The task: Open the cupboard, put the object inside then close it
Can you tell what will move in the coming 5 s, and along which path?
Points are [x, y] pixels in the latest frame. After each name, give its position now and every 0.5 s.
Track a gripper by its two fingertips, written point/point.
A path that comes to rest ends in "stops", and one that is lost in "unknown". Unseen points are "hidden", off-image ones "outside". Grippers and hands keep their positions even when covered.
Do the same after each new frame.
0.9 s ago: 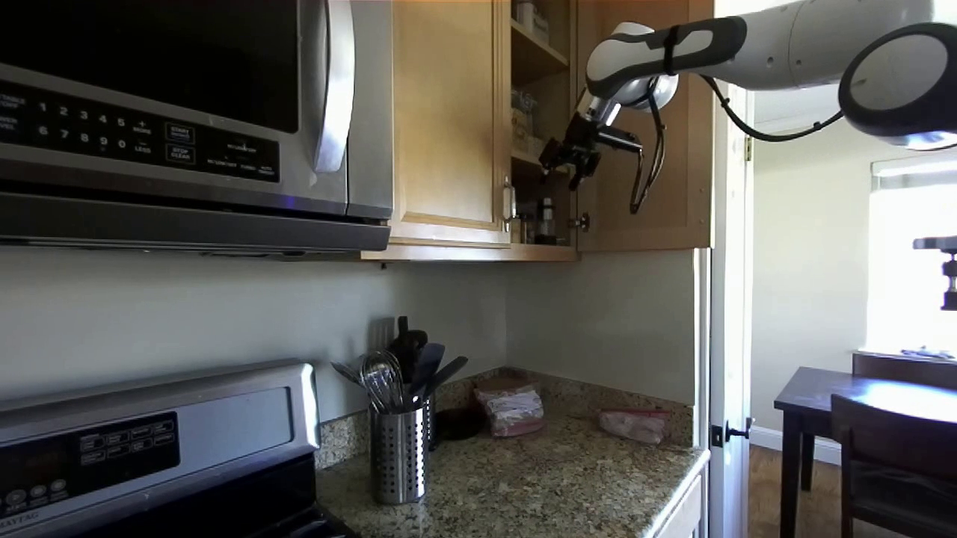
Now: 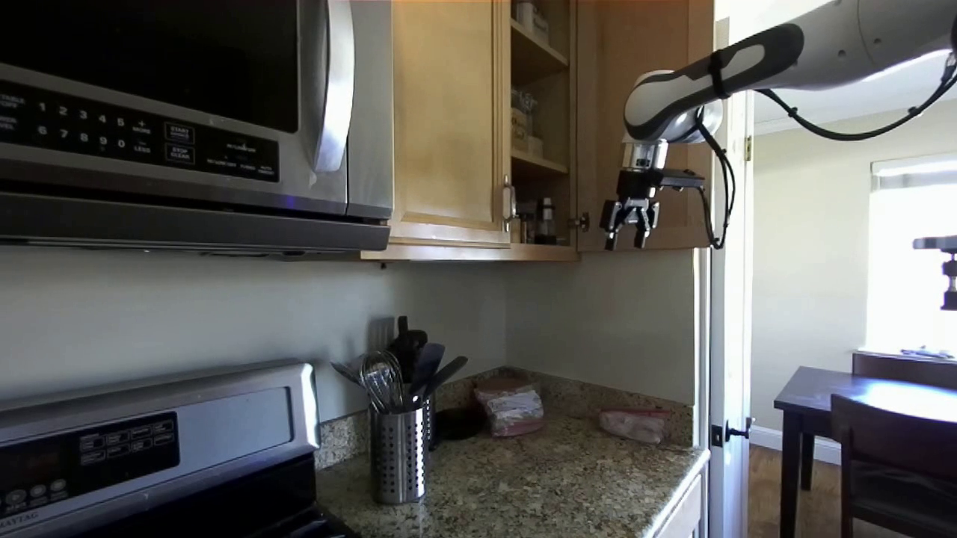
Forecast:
wooden cupboard door: [646, 123] [646, 123] [646, 123] [646, 123] [646, 123] [646, 123] [646, 123] [646, 123] [643, 123] [632, 123] [626, 123]
gripper: [637, 247]/[611, 249] [678, 232]/[652, 235] [711, 234]/[685, 236] [720, 240]/[694, 242] [722, 237]/[695, 239] [730, 226]/[703, 224] [724, 225]/[698, 222] [713, 221]/[689, 216] [706, 217]/[686, 209] [677, 213]/[668, 196] [680, 218]/[685, 196]

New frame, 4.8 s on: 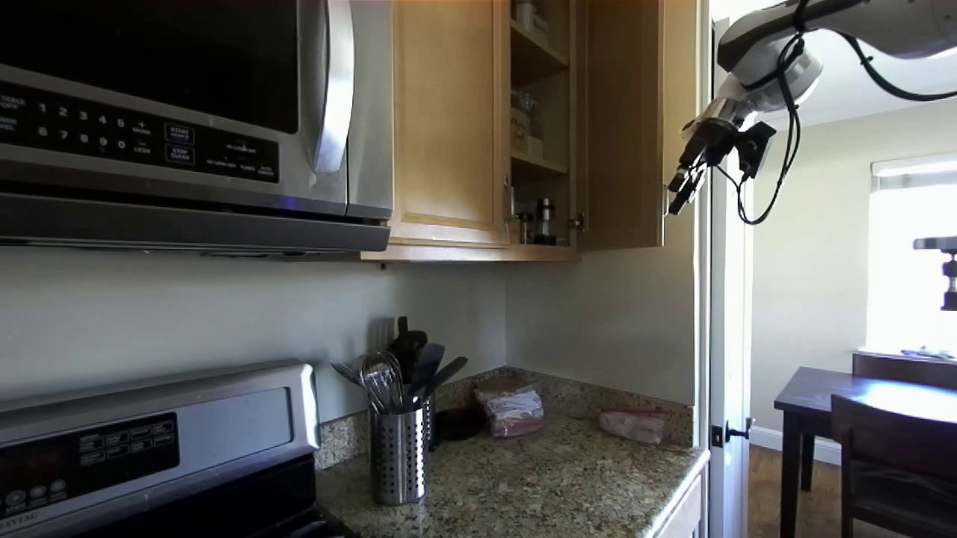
wooden cupboard door: [624, 123] [629, 123] [631, 123] [631, 123] [628, 123] [617, 123] [600, 123] [590, 123] [581, 123] [570, 123] [559, 123]
gripper: [673, 213]/[673, 192] [702, 233]/[704, 217] [711, 248]/[705, 244] [688, 245]/[687, 244] [671, 231]/[669, 230] [647, 221]/[646, 219] [615, 212]/[615, 210] [605, 214]/[605, 212] [602, 220]/[602, 218] [579, 213]/[578, 211] [560, 207]/[559, 205]

